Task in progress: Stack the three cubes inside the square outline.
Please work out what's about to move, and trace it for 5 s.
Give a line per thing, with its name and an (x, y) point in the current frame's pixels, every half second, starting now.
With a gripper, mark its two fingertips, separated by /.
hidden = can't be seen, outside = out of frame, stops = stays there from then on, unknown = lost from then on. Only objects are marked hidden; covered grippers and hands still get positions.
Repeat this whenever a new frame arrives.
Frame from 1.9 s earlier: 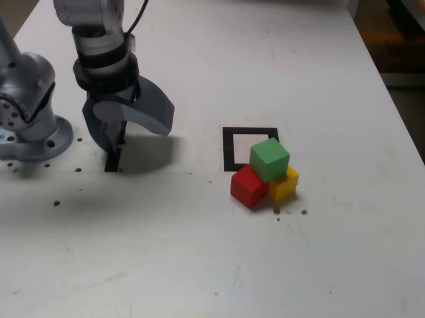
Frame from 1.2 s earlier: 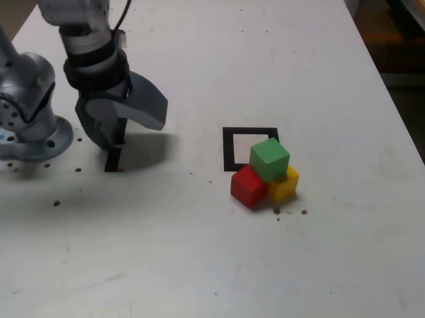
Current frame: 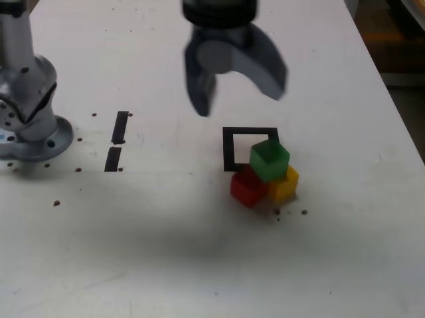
green cube: (269, 160) (269, 160) (269, 160) (266, 159) (266, 150) (217, 115) (182, 94) (187, 100) (191, 103) (196, 104) (198, 105)
gripper: (277, 119)/(209, 109) (294, 151)/(227, 139) (297, 173)/(237, 160) (268, 169)/(246, 165) (258, 161)/(252, 160) (206, 100)/(199, 99) (172, 96)/(166, 96) (187, 113)/(178, 112) (214, 119)/(177, 115) (224, 93)/(172, 91) (212, 124)/(162, 106)

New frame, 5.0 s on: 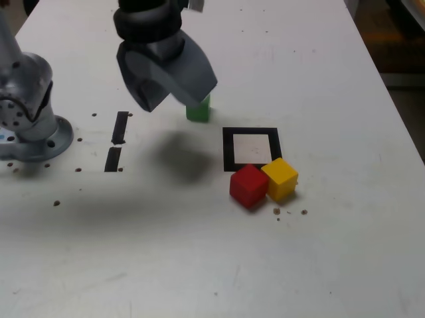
red cube: (249, 186) (249, 186) (249, 186) (249, 186) hidden hidden hidden hidden hidden (231, 139) (256, 128)
gripper: (212, 124)/(162, 106) (218, 153)/(173, 123) (244, 190)/(200, 155) (257, 216)/(213, 179) (251, 227)/(211, 191) (249, 237)/(212, 202) (243, 228)/(220, 207) (230, 214)/(221, 206) (192, 165)/(182, 159) (237, 170)/(225, 168) (262, 157)/(251, 156)

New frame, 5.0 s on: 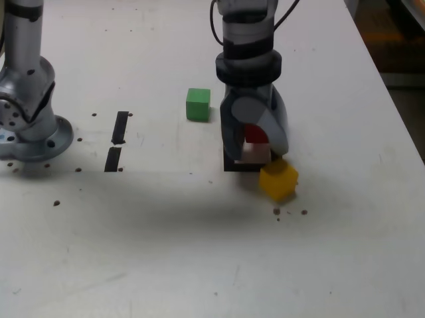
red cube: (256, 128) (247, 134) (247, 136) stops
yellow cube: (279, 180) (279, 180) (280, 180) (283, 182) (284, 184) (284, 184) (284, 184) (284, 184) (284, 184) (286, 184) (293, 189)
gripper: (262, 157)/(251, 156) (252, 162)/(240, 162) (259, 166)/(237, 164) (289, 173)/(235, 170) (277, 167)/(221, 162) (266, 132)/(206, 135) (288, 129)/(221, 129) (316, 158)/(250, 152) (316, 183)/(254, 175) (309, 191)/(258, 184) (292, 193)/(282, 193)

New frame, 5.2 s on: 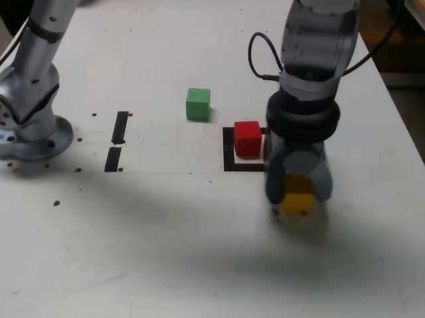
yellow cube: (297, 191) (252, 146) (218, 113) (242, 116) (251, 116) (250, 115) (253, 123) stops
gripper: (286, 194)/(280, 194) (242, 138)/(235, 137) (216, 119)/(209, 118) (242, 122)/(236, 122) (258, 122)/(244, 121) (277, 123)/(243, 121) (299, 126)/(243, 123) (302, 92)/(242, 95) (257, 74)/(197, 73) (233, 77)/(177, 71) (233, 100)/(181, 90)

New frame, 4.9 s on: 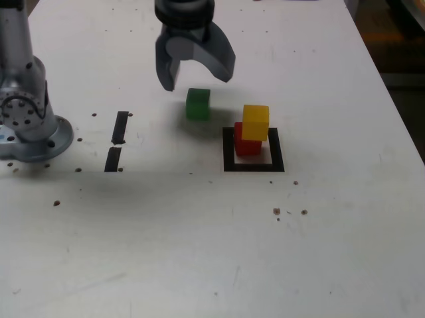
green cube: (198, 105) (198, 105) (198, 105) (201, 80) (204, 56) (207, 32) (224, 56) (242, 80) (248, 91) (256, 116) (248, 146)
gripper: (231, 95)/(177, 85) (231, 114)/(181, 103) (215, 121)/(182, 114) (197, 116)/(185, 113) (196, 77)/(182, 74) (220, 49)/(205, 46) (239, 81)/(223, 77) (260, 101)/(233, 95) (275, 113)/(239, 104) (293, 115)/(246, 106) (294, 107)/(242, 98)

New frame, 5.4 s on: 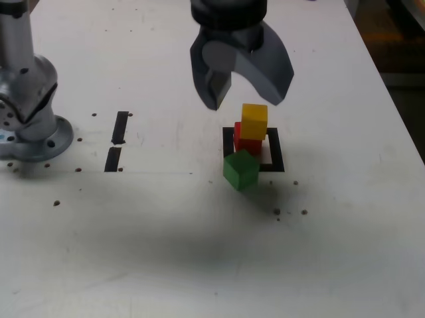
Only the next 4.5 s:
gripper: (291, 117)/(227, 103) (277, 158)/(216, 137) (244, 173)/(195, 142) (241, 191)/(195, 157) (247, 208)/(203, 174) (240, 203)/(204, 174) (236, 200)/(212, 181) (221, 200)/(201, 185) (180, 182)/(159, 167) (228, 136)/(202, 128)

